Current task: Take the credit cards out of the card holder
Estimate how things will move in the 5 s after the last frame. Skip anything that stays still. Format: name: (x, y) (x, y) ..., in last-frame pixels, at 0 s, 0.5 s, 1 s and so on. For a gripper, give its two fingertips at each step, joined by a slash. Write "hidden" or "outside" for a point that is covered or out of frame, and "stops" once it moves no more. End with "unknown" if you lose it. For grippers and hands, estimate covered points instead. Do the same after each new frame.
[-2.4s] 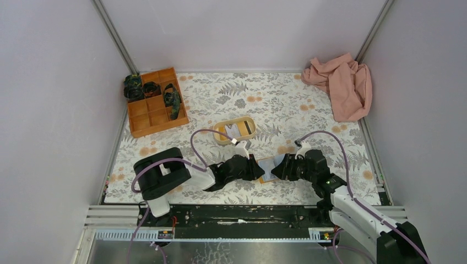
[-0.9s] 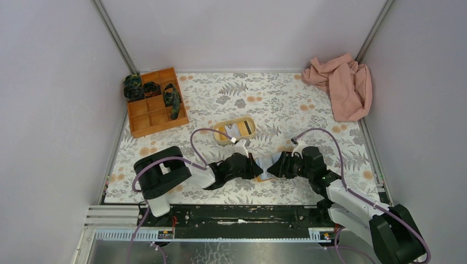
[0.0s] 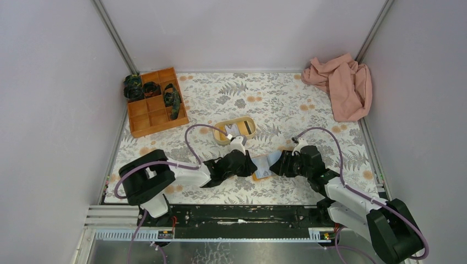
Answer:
orange card holder with blue sleeves: (268, 166) (267, 165) (265, 165) (264, 164) (263, 162) (263, 163) (258, 168) (256, 172) (259, 172) stops
robot's left gripper: (255, 167)/(257, 167) (258, 171)/(259, 171) (257, 172)/(258, 172) (257, 171)/(258, 171) (256, 171)/(257, 171) (256, 171)/(257, 171) (242, 161)/(243, 161) (241, 163)/(242, 163) (243, 170)/(244, 170) (245, 164)/(249, 164) (246, 167)/(251, 167)
robot's right gripper: (270, 168)/(278, 167) (268, 167)/(275, 166) (265, 167)/(272, 166) (262, 167)/(269, 166) (260, 165)/(267, 165) (258, 162)/(263, 162) (259, 178)/(265, 177) (262, 177)/(266, 177) (266, 167)/(270, 167) stops

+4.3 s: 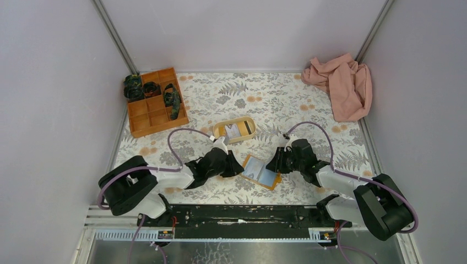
orange card holder with blue sleeves: (260, 172) (261, 173) (262, 173) (265, 174) (272, 176) (280, 179) (285, 182) (286, 182) (285, 180) (283, 176) (278, 167)
robot's left gripper: (241, 170)/(244, 169) (245, 166)/(251, 166) (247, 168)/(252, 168) (259, 169)/(259, 169) (266, 170)/(267, 170) (275, 175)/(276, 175) (281, 176)/(283, 176) (286, 182)/(290, 183) (285, 184)/(287, 185) (275, 177)/(278, 178) (268, 164)/(271, 164)
robot's right gripper: (266, 166)/(270, 166) (266, 166)/(270, 166) (266, 166)/(270, 166) (265, 165)/(269, 165) (272, 160)/(277, 159) (276, 161)/(282, 161) (282, 158)/(288, 158) (285, 156)/(291, 157) (287, 154)/(293, 154) (288, 161)/(292, 162) (286, 169)/(291, 170)

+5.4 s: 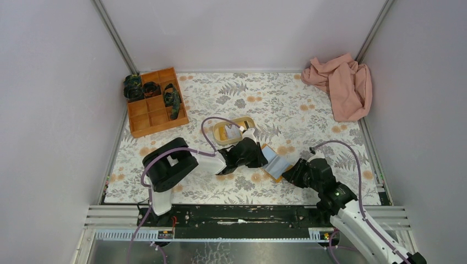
robot's left gripper: (264, 161)/(267, 161) (264, 163)/(266, 163) (264, 164)/(267, 164) (264, 164)/(266, 164) (262, 166)/(264, 166) (262, 166)/(264, 166) (258, 171)/(260, 171) (249, 173)/(251, 173) (247, 174)/(250, 174) (247, 169)/(250, 169) (244, 162)/(262, 164)
robot's right gripper: (282, 174)/(286, 175) (277, 171)/(281, 172) (276, 172)/(279, 173) (275, 172)/(279, 174) (273, 169)/(277, 171) (272, 165)/(275, 166) (269, 161)/(273, 163) (266, 158)/(269, 159) (258, 156)/(262, 158) (261, 152)/(265, 152) (262, 165)/(266, 165)

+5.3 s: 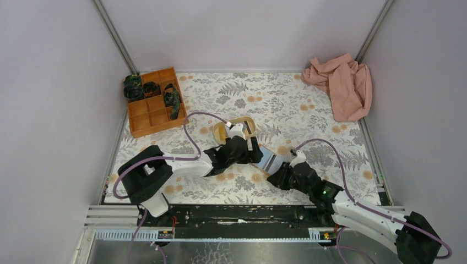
white card with black stripe: (273, 163) (274, 161) (274, 159) (274, 158) (273, 158) (272, 157) (272, 157) (272, 156) (271, 156) (270, 156) (266, 155)
robot's left gripper: (245, 154)/(263, 155) (249, 158)/(266, 158) (255, 157)/(270, 157) (261, 160)/(274, 158) (263, 159)/(273, 157) (264, 160)/(272, 158) (266, 159)/(274, 156) (268, 157)/(275, 154) (270, 161)/(275, 158) (273, 160)/(278, 157) (267, 160)/(271, 157)
robot's right gripper: (268, 178)/(269, 178) (275, 175)/(278, 175) (280, 164)/(284, 165) (282, 160)/(286, 161) (279, 159)/(283, 160) (279, 161)/(282, 162) (278, 160)/(281, 161) stops

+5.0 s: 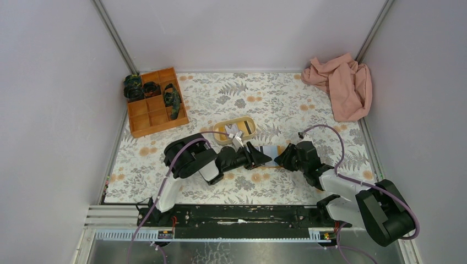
white card with black stripe: (266, 155) (260, 155) (253, 154) (242, 141) (230, 124) (226, 130) (224, 130) (226, 130) (228, 130) (232, 128) (236, 127)
robot's left gripper: (266, 160)/(270, 157) (262, 159)/(262, 158) (254, 159)/(254, 159) (243, 149)/(243, 149) (229, 132)/(229, 132) (227, 136)/(227, 136) (223, 136)/(223, 136) (226, 137)/(226, 137) (230, 136)/(230, 136) (234, 134)/(234, 134) (238, 132)/(238, 132)

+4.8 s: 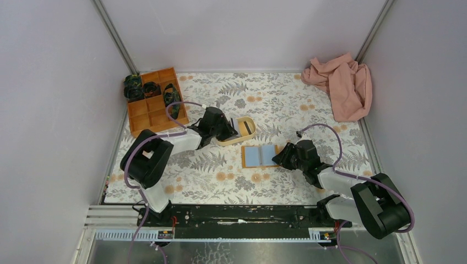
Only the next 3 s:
white card with black stripe: (235, 127) (239, 127) (243, 126) stops
robot's left gripper: (237, 132)/(237, 132) (241, 131)/(241, 131) (246, 130)/(246, 130) (244, 131)/(246, 130) (233, 135)/(238, 133) (222, 136)/(236, 133) (206, 146)/(221, 144)

